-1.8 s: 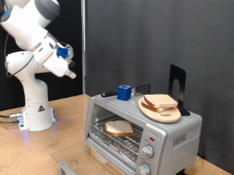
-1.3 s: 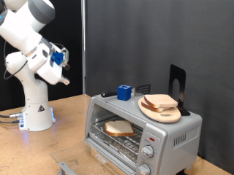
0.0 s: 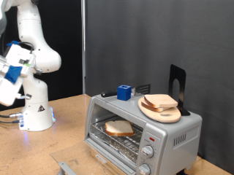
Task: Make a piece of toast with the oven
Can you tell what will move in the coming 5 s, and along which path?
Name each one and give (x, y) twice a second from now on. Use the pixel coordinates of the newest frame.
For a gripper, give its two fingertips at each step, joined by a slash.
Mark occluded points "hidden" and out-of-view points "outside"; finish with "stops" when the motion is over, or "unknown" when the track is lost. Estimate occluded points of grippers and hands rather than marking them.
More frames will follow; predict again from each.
glass oven door with handle: (90, 165) (90, 165) (90, 165) (90, 165) (90, 165) (90, 165) (90, 162) (91, 157) (94, 149) (100, 143) (106, 137)
gripper: (32, 96)/(41, 76) (27, 99)/(36, 78) (22, 119)/(33, 97) (22, 131)/(35, 110) (31, 150)/(45, 131) (45, 163)/(59, 145) (58, 161)/(70, 142) (60, 143)/(67, 122) (67, 131)/(74, 110) (76, 126)/(85, 105) (86, 115)/(95, 95)

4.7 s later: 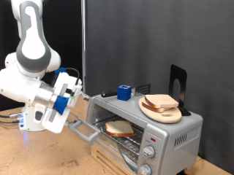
glass oven door with handle: (102, 140) (109, 135) (109, 134) (111, 134) (114, 133) stops
gripper: (79, 122)/(88, 101) (91, 112)/(99, 92) (91, 111)/(99, 90) (91, 107)/(97, 86) (88, 108)/(96, 88) (76, 113)/(85, 93) (72, 109)/(81, 89) (74, 116)/(84, 95) (79, 120)/(88, 98) (85, 132)/(95, 109) (92, 139)/(102, 113)

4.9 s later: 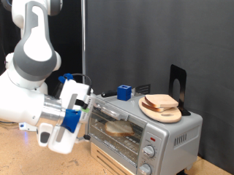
gripper: (90, 137)/(100, 112) (97, 142)/(106, 116) (104, 155)/(113, 128) outside/(121, 149) outside/(121, 160) outside/(123, 162) outside/(130, 165) outside/(137, 164) outside/(143, 161) outside/(146, 162) outside/(145, 164)

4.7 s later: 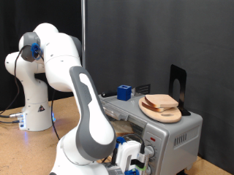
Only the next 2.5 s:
gripper: outside/(146, 161) outside/(144, 166) (142, 171)/(143, 168) (142, 172)/(142, 169) (142, 173)/(142, 169) outside/(141, 172)

